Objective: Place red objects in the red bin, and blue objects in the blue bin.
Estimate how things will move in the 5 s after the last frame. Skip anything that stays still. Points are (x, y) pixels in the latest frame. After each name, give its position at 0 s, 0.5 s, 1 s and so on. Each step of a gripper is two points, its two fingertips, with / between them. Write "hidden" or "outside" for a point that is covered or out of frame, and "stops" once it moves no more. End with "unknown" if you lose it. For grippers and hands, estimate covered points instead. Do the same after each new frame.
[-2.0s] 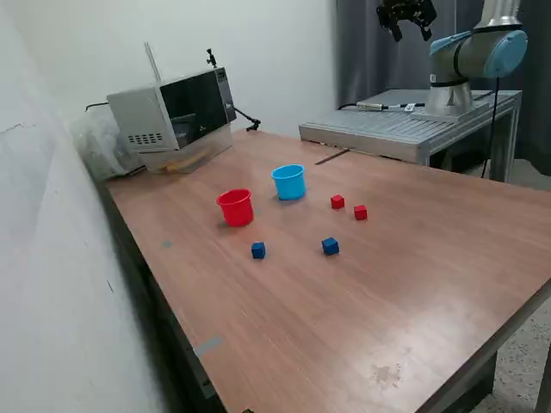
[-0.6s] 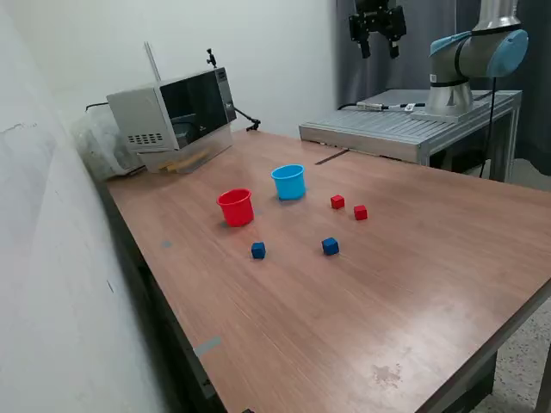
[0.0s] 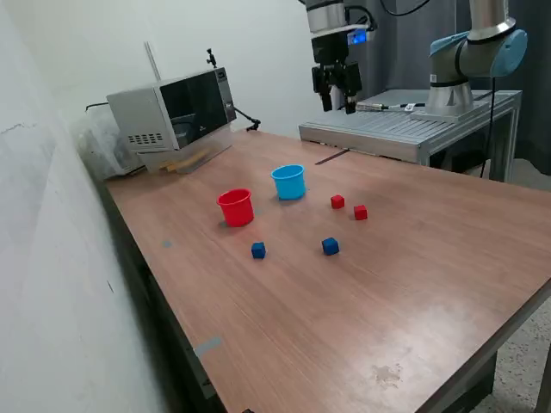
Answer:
red cube: (337, 202) (337, 202) (337, 202) (337, 202) (337, 202) (337, 202) (328, 193) (299, 167) (256, 146) (232, 165) (232, 183)
gripper: (330, 112)/(351, 114) (325, 155)/(343, 163) (327, 180)/(343, 190) (328, 188)/(342, 200) (331, 190)/(347, 202) (343, 201)/(343, 201) (336, 199)/(336, 199) (303, 161)/(303, 161) (256, 143)/(256, 143) (232, 168)/(232, 168) (235, 185)/(235, 185)

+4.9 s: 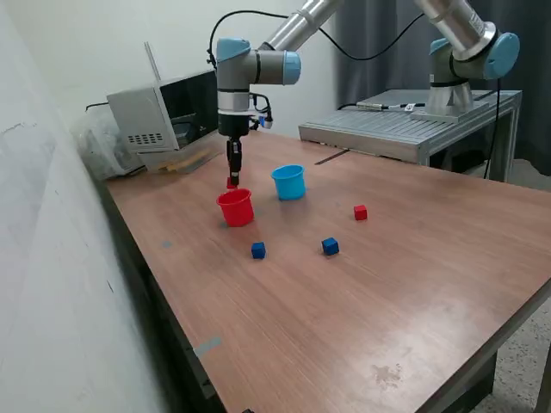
red cube: (361, 213) (361, 213) (361, 213) (361, 213) (361, 213) (360, 212) (358, 210) (355, 207) (336, 186) (281, 148) (240, 149)
gripper: (235, 184)/(235, 184) (236, 172)/(238, 183) (268, 141)/(276, 148) (328, 145)/(341, 150) (352, 166)/(363, 174) (355, 194)/(367, 207) (356, 200)/(367, 215) (365, 213)/(365, 213) (344, 190)/(344, 190) (286, 144)/(286, 144) (236, 146)/(236, 146)

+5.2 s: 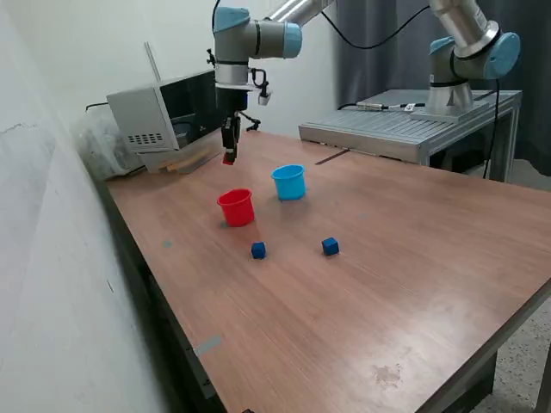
red cube: (229, 158) (230, 180) (231, 187) hidden hidden hidden hidden hidden hidden hidden hidden
blue cube: (258, 250) (258, 250) (258, 250) (258, 250) (258, 250) (258, 250) (258, 250) (258, 250) (258, 251) (254, 246) (250, 201)
gripper: (232, 159)/(232, 159) (232, 184)/(232, 184) (232, 190)/(232, 190) (236, 175)/(235, 189) (248, 175)/(251, 188) (255, 202)/(255, 219) (265, 234)/(265, 255) (265, 241)/(265, 262) (263, 241)/(263, 262) (256, 251)/(256, 251) (246, 206)/(246, 206)

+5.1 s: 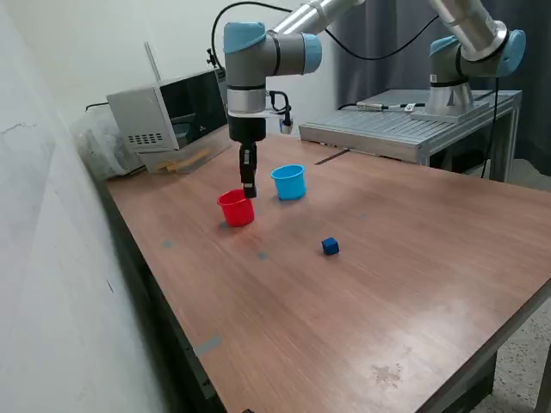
blue cube: (250, 190) (262, 180) (274, 170) (286, 160) hidden hidden hidden hidden hidden hidden hidden
gripper: (251, 194)/(251, 194) (278, 155)/(278, 155) (282, 152)/(282, 152) (287, 161)/(287, 161) (282, 152)/(285, 167) (298, 155)/(308, 169) (325, 156)/(342, 165) (329, 200)/(348, 214) (329, 229)/(346, 248) (326, 233)/(342, 253) (329, 247)/(329, 247)

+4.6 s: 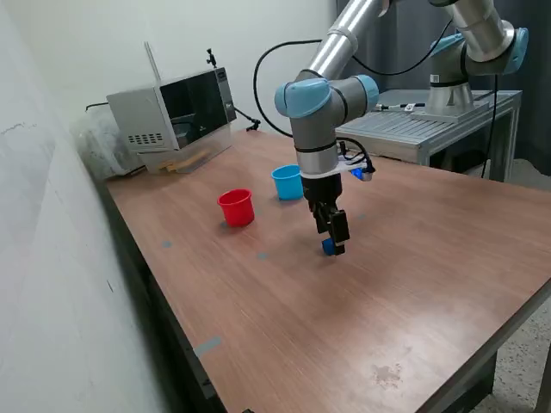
blue cube: (331, 246) (330, 245) (313, 213) (286, 163) (273, 143) (278, 147) (287, 156) (288, 161) hidden hidden hidden
gripper: (325, 234)/(341, 254) (328, 247)/(328, 247) (316, 220)/(316, 220) (279, 155)/(279, 155) (266, 139)/(266, 139) (278, 148)/(278, 148) (286, 157)/(286, 157) (286, 162)/(286, 162) (285, 155)/(287, 164) (290, 136)/(296, 148) (335, 94)/(351, 98)

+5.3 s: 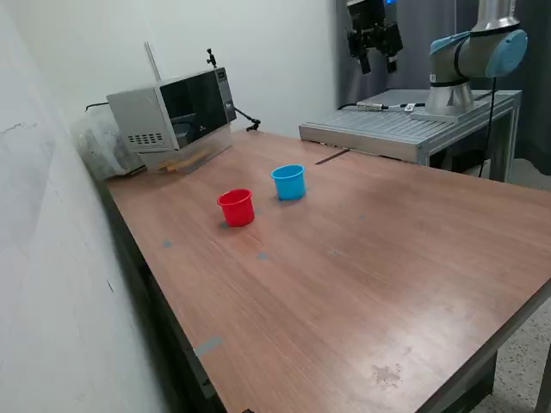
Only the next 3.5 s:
gripper: (370, 72)/(394, 71) (404, 51)/(432, 48) (419, 39)/(448, 35) stops

